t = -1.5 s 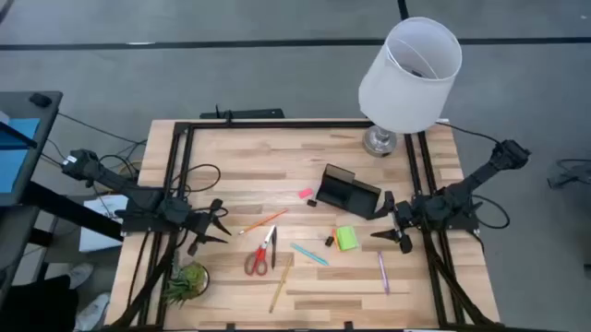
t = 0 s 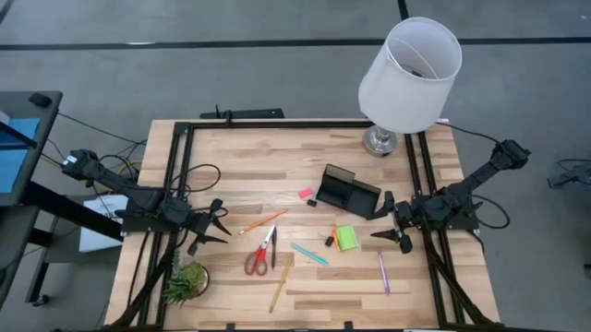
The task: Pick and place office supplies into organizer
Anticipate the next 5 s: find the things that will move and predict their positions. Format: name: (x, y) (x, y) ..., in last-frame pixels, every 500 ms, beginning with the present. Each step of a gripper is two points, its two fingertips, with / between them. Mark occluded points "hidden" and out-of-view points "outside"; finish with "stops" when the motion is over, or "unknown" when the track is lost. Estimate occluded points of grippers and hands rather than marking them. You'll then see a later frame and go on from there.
robot's left gripper: (231, 236)/(228, 243) (231, 236)/(228, 243) (231, 236)/(228, 243) (231, 236)/(228, 243) (231, 236)/(228, 243) (231, 236)/(228, 243) (231, 236)/(228, 243) (231, 236)/(228, 243) (231, 236)/(228, 243) (233, 235)/(230, 242) (235, 226)/(234, 232)

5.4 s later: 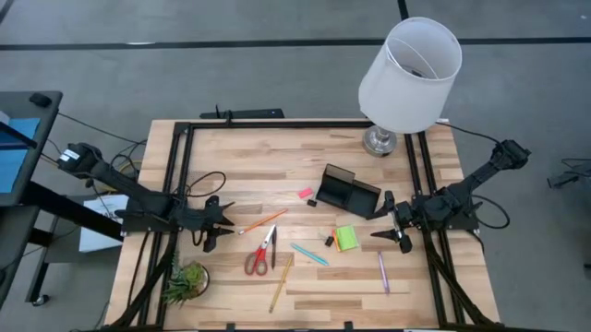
orange mechanical pencil: (263, 221) (263, 221) (263, 221) (263, 221) (263, 221) (264, 224) (262, 230) (271, 222) (284, 209) (301, 183) (310, 166)
robot's left gripper: (234, 226)/(234, 232) (238, 231)/(238, 237) (240, 229)/(241, 235) (239, 233)/(239, 237) (236, 232)/(237, 235) (236, 233)/(236, 234) (236, 237)/(236, 237) (244, 231)/(244, 231) (258, 209)/(258, 209) (273, 169)/(273, 169) (292, 154)/(292, 154)

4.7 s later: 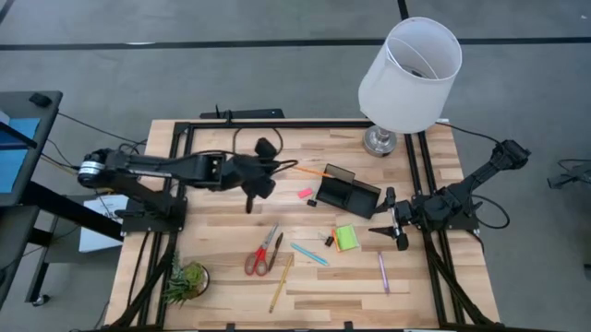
orange mechanical pencil: (308, 171) (311, 162) (313, 154) (313, 160) (312, 165) (312, 171) (318, 172) (324, 174) (330, 176) stops
robot's left gripper: (280, 164)/(280, 164) (295, 158)/(295, 158) (296, 153)/(296, 153) (298, 167)/(298, 167) (295, 168)/(295, 168) (297, 166)/(297, 166) (307, 168)/(307, 168) (324, 163)/(324, 163) (327, 168)/(325, 167) (326, 160)/(321, 160) (283, 133)/(283, 137)

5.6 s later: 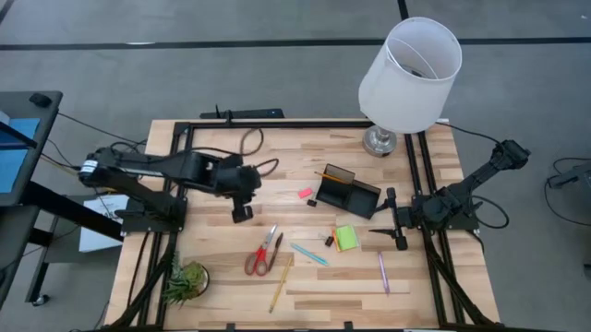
robot's left gripper: (254, 189)/(255, 194) (256, 216)/(256, 222) (259, 239)/(260, 244) (263, 250)/(265, 255) (267, 260)/(270, 264) (269, 263)/(272, 268) (269, 259)/(272, 263) (271, 261)/(274, 265) (271, 262)/(274, 266) (271, 262)/(272, 265) (271, 258)/(271, 259)
robot's right gripper: (368, 230)/(365, 214) (369, 229)/(366, 213) (369, 229)/(366, 213) (369, 229)/(366, 213) (368, 229)/(366, 213) (368, 227)/(367, 212) (368, 227)/(367, 212) (368, 227)/(367, 213) (368, 227)/(367, 213) (370, 223)/(370, 206) (365, 214)/(366, 197)

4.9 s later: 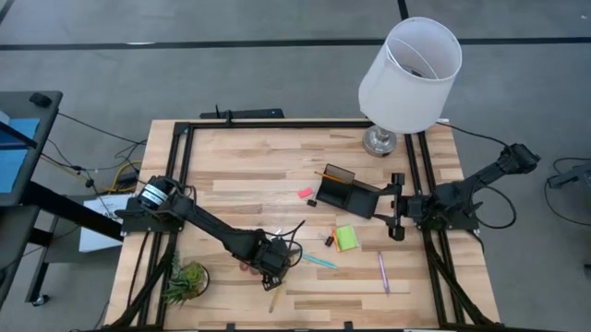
black pen: hidden hidden (312, 196) (332, 184) hidden hidden hidden hidden (336, 179) stops
robot's left gripper: (272, 260)/(272, 261) (262, 224)/(262, 225) (288, 162)/(288, 163) (312, 154)/(312, 154) (324, 163)/(324, 163) (327, 164)/(327, 164) (334, 166)/(331, 166) (335, 166)/(329, 167) (322, 135)/(319, 140) (273, 129)/(276, 139) (264, 191)/(266, 200)
robot's right gripper: (366, 214)/(367, 196) (364, 215)/(364, 198) (364, 216)/(365, 198) (364, 216)/(365, 198) (364, 216)/(364, 198) (364, 216)/(364, 199) (363, 217)/(363, 200) (363, 217)/(363, 200) (364, 217)/(364, 200) (369, 212)/(366, 196) (355, 223)/(351, 209)

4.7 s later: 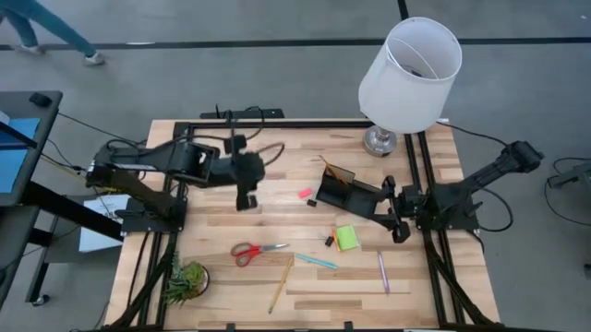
robot's left gripper: (262, 168)/(264, 178) (255, 192)/(259, 201) (249, 224)/(253, 232) stops
robot's right gripper: (365, 215)/(362, 200) (343, 225)/(342, 211) (325, 236)/(323, 226) (332, 253)/(327, 239) (339, 266)/(341, 250) (340, 280)/(343, 266) (338, 276)/(340, 261) (336, 274)/(340, 260) (335, 272)/(337, 261) (339, 275)/(340, 269) (340, 275)/(341, 269)

